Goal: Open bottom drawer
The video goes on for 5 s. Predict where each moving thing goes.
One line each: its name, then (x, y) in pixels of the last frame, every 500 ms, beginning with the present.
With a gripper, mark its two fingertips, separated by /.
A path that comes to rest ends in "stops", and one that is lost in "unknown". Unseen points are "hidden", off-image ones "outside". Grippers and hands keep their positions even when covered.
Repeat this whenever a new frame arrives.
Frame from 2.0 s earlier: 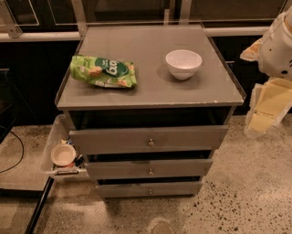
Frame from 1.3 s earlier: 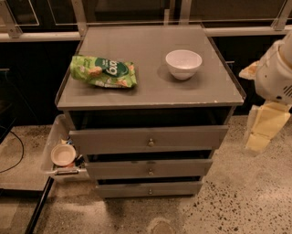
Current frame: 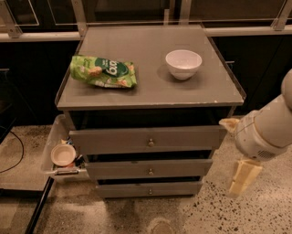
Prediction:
robot gripper with yellow fingers: (219, 122)/(231, 196) (211, 132)/(224, 201) (203, 142)/(217, 206) (195, 152)/(209, 211) (190, 161)/(202, 216) (185, 169)/(197, 220) (180, 174)/(192, 222) (179, 177)/(191, 225) (179, 181)/(190, 228) (180, 183)/(189, 227) (178, 182)/(187, 224)

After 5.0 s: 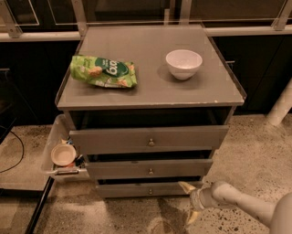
robot gripper with yellow fingers: (178, 182)/(187, 224) (179, 179)/(187, 220) (179, 177)/(186, 216) (180, 177)/(185, 212) (179, 177)/(183, 209) (178, 177)/(181, 208) (178, 177)/(179, 207) (175, 179)/(176, 201) (173, 181)/(173, 194) (174, 184)/(175, 196) (174, 185)/(176, 197)

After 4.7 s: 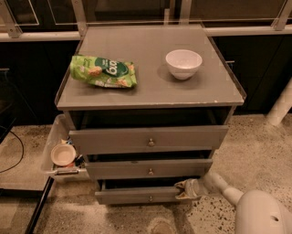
gray wooden drawer with brass knob: (149, 188) (149, 188) (149, 189) (149, 191) (149, 192) (149, 192) (149, 193) (149, 195) (149, 201) (150, 207) (150, 209)
robot gripper with yellow fingers: (174, 185)/(176, 197) (174, 185)/(176, 197) (175, 186)/(176, 199) (177, 187)/(178, 200) (178, 189)/(178, 202) (178, 188)/(178, 202) (178, 189)/(180, 206) (180, 192)/(182, 210) (183, 201)/(184, 216) (184, 211)/(186, 225) (184, 215)/(188, 230)

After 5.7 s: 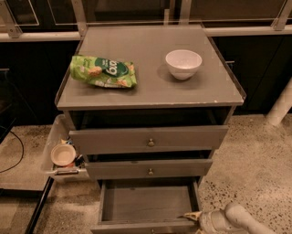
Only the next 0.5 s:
robot gripper with yellow fingers: (184, 215)/(192, 232) (184, 206)/(193, 232)

